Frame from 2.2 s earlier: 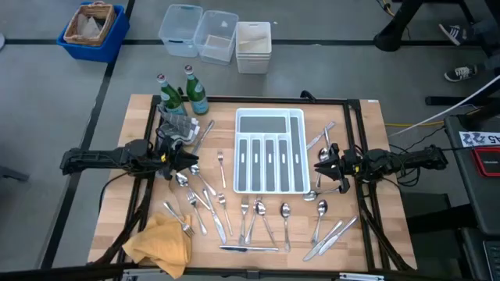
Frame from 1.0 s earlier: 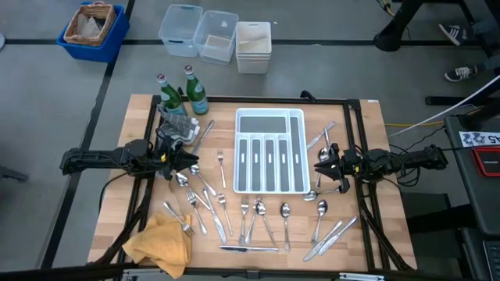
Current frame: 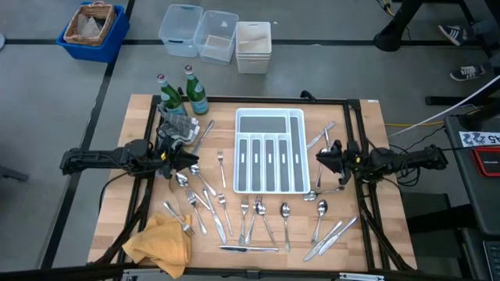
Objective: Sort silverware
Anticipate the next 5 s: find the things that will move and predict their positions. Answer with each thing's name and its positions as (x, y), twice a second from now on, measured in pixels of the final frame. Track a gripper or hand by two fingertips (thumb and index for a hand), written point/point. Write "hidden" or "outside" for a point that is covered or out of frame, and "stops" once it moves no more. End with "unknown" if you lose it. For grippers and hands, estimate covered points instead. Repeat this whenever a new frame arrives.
silver spoon: (203, 180) (203, 180) (203, 180) (203, 180) (203, 180) (203, 180) (203, 180) (203, 180) (202, 181) (206, 181) (220, 176)
white plastic bin: hidden hidden hidden hidden (297, 9) (295, 39) stops
white paper sheet: (253, 37) (253, 37) (253, 37) (253, 37) (253, 37) (253, 37) (253, 37) (253, 37) (261, 33) (257, 19) (236, 9)
human hand: outside outside outside outside outside (291, 18)/(295, 17) (267, 20)/(269, 21) (250, 31)/(249, 37) (256, 26)/(255, 30) (273, 9)/(276, 10) outside
robot's left gripper: (199, 159)/(198, 162) (198, 162)/(197, 166) (199, 168)/(197, 172) (206, 173)/(206, 178) (197, 182)/(201, 182) (196, 184)/(201, 183) (200, 182)/(205, 180) (198, 179)/(203, 177) (199, 178)/(200, 178) (204, 176)/(204, 176) (227, 175)/(227, 175)

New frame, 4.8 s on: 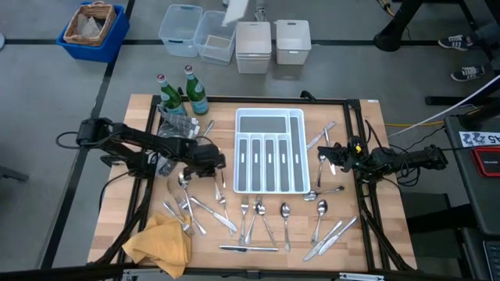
silver spoon: (215, 180) (228, 170) (240, 163) (242, 165) stops
white paper sheet: (236, 9) hidden hidden hidden (266, 7) (292, 24) (296, 31) (293, 36) stops
robot's left gripper: (217, 176)/(217, 175) (236, 160)/(237, 160) (243, 158)/(244, 158) (244, 160)/(246, 160) (247, 155)/(249, 154) (248, 148)/(249, 149) (245, 147)/(247, 147) (243, 150)/(245, 151) stops
robot's right gripper: (318, 149)/(318, 148) (318, 149)/(318, 148) (318, 149)/(317, 148) (318, 149)/(317, 148) (323, 143)/(323, 142) (326, 147)/(326, 146) (315, 171)/(318, 171) (322, 174)/(326, 174) (321, 167)/(325, 167) stops

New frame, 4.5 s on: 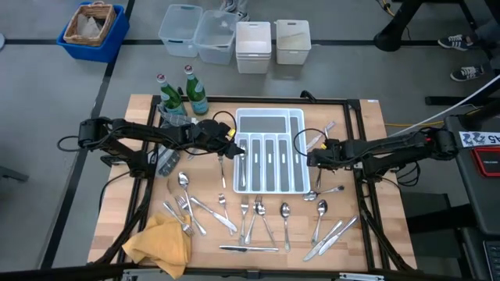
silver spoon: (321, 166) (321, 166) (321, 166) (322, 168) (320, 170) (303, 165) (272, 156) (250, 155) (246, 160) (243, 163) (243, 164)
white plastic bin: (253, 43) (253, 43) (253, 43) (253, 43) (253, 43) (253, 43) (253, 43) (253, 43) (253, 43) (253, 40) (256, 26)
robot's left gripper: (243, 151)/(244, 152) (242, 151)/(244, 152) (242, 151)/(244, 152) (242, 153)/(244, 154) (242, 152)/(243, 153) (232, 146)/(233, 147) (220, 146)/(222, 147) (220, 145)/(222, 147) (218, 147)/(220, 149) (217, 148)/(219, 149) (208, 165)/(210, 166)
robot's right gripper: (320, 164)/(323, 164) (319, 164)/(322, 164) (321, 165)/(322, 165) (322, 167)/(323, 167) (320, 169)/(320, 169) (301, 165)/(301, 165) (271, 152)/(271, 153) (245, 155)/(246, 155) (243, 157)/(244, 157) (243, 160)/(244, 160) (241, 162)/(244, 162)

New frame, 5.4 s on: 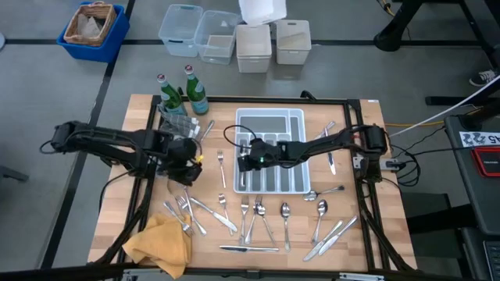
large silver spoon: (187, 193) (187, 193) (187, 193) (187, 193) (187, 193) (189, 192) (201, 191) (215, 184) (233, 155) (238, 153) (243, 161)
white plastic bin: (262, 6) (234, 0) hidden hidden hidden hidden hidden hidden hidden hidden hidden
robot's left gripper: (188, 185)/(191, 186) (180, 190)/(184, 190) (183, 191)/(187, 191) (185, 192)/(188, 191) (184, 193)/(188, 192) (188, 193)/(188, 193) (195, 193)/(195, 193) (218, 179)/(219, 179) (234, 153)/(234, 153) (241, 152)/(241, 152) (242, 161)/(242, 161)
robot's right gripper: (239, 164)/(242, 164) (238, 161)/(240, 159) (240, 160)/(241, 158) (243, 161)/(244, 159) (248, 156)/(249, 154) (267, 150)/(268, 147) (278, 153)/(279, 150) (278, 153)/(280, 151) (278, 153)/(280, 151) (279, 166)/(281, 164) (281, 179)/(282, 176)

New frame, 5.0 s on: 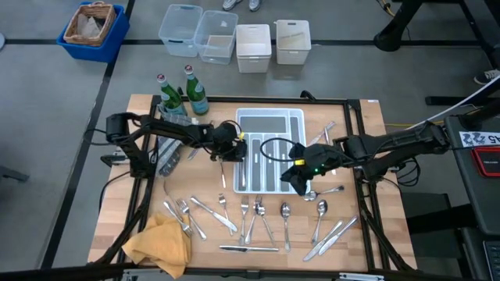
white plastic bin: hidden hidden hidden hidden hidden (255, 27) (253, 43) (253, 43) (253, 43) (254, 39) (254, 38)
robot's left gripper: (242, 161)/(242, 161) (243, 160)/(245, 160) (250, 158)/(252, 157) (253, 156)/(254, 156) (250, 159)/(251, 160) (247, 161)/(249, 162) stops
robot's right gripper: (281, 179)/(282, 176) (282, 182)/(283, 180) (283, 191)/(285, 188) (281, 211)/(285, 211) (285, 224)/(289, 223) (282, 224)/(286, 224) (282, 225)/(286, 225) (284, 223)/(288, 222) stops

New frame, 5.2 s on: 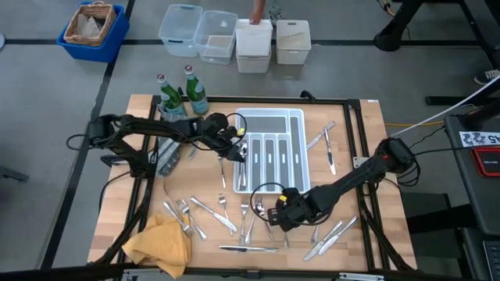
silver spoon: (283, 222) (257, 190) (243, 158) (242, 162) stops
white plastic bin: (293, 41) (293, 41) (293, 41) (298, 31) (281, 25) (248, 26) (257, 37) stops
white paper sheet: (293, 36) (293, 36) (293, 36) (299, 29) (284, 25) (253, 27) (257, 32) stops
human hand: (251, 23)/(256, 24) (251, 20)/(255, 22) (283, 20)/(287, 21) (292, 14)/(298, 14) (278, 8)/(285, 8) (250, 9)/(256, 10) (254, 11)/(259, 12) outside outside outside outside
robot's left gripper: (243, 161)/(245, 161) (223, 151)/(225, 152) (210, 151)/(213, 152) (210, 150)/(213, 152) (210, 150)/(212, 152) (210, 152)/(213, 154) (210, 159)/(213, 161) (213, 164)/(216, 164) (222, 166)/(225, 166) stops
robot's right gripper: (280, 217)/(281, 217) (255, 180)/(255, 180) (247, 151)/(247, 151) (244, 158)/(244, 158) (242, 161)/(243, 161) (242, 162)/(243, 162) (240, 164)/(244, 164) (245, 157)/(249, 156) (265, 154)/(268, 151) (277, 151)/(280, 147) (285, 152)/(288, 149)

